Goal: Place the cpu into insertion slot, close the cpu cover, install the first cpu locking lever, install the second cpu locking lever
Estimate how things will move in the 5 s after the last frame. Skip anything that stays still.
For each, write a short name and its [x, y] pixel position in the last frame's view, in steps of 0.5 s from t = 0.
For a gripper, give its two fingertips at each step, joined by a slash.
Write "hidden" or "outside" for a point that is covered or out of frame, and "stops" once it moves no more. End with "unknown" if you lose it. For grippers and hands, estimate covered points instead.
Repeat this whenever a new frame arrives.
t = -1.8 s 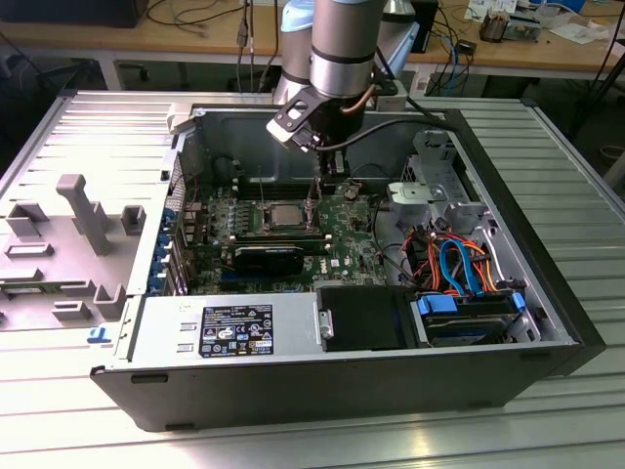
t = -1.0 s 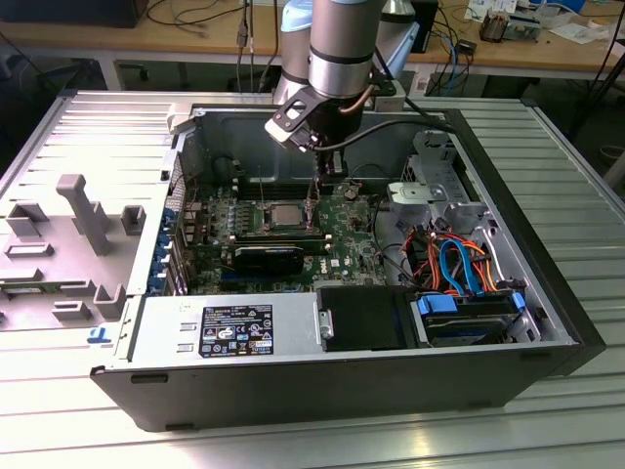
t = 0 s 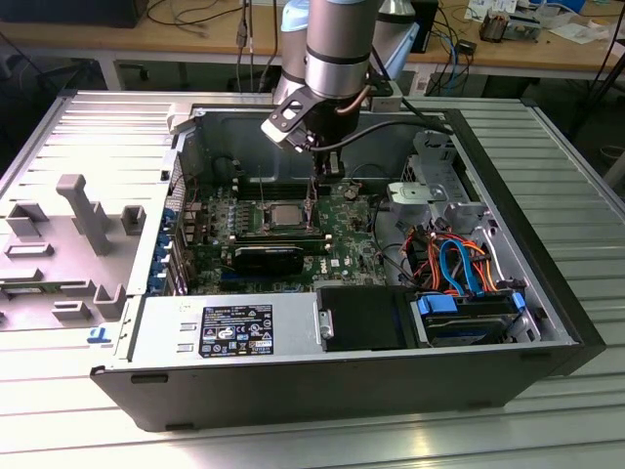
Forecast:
metal cpu cover: [310, 200] [308, 200] [300, 206] [288, 214] stops
gripper: [321, 193]/[321, 192] [320, 193]/[320, 192] [319, 193]/[319, 193] [319, 193]/[319, 193] [317, 193]/[317, 193] [314, 194]/[314, 193] [313, 194]/[313, 194] stops

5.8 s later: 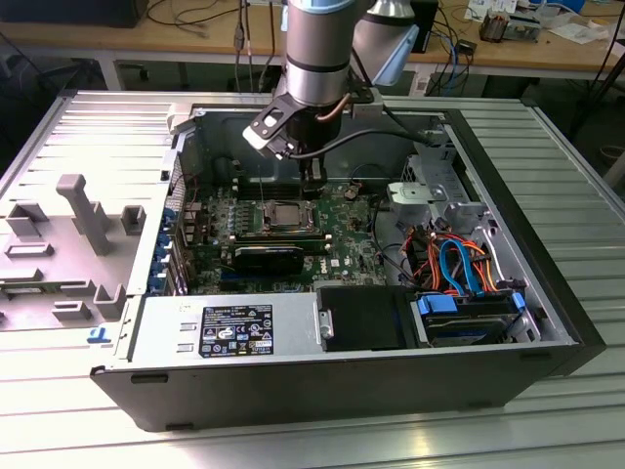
gripper: [307, 197]/[307, 197] [296, 199]/[296, 199] [282, 204]/[282, 204] [276, 209]/[276, 209] [275, 211]/[275, 211] [275, 212]/[275, 212] [275, 211]/[275, 210] [282, 211]/[282, 210] stops

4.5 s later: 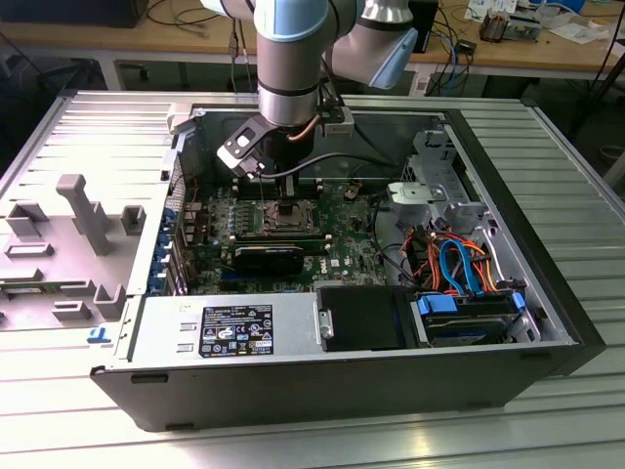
gripper: [285, 211]/[285, 210] [285, 210]/[285, 210] [285, 208]/[285, 208] [285, 208]/[285, 207] [285, 206]/[285, 206] [285, 205]/[285, 205] [285, 200]/[285, 200] [285, 195]/[285, 195] stops

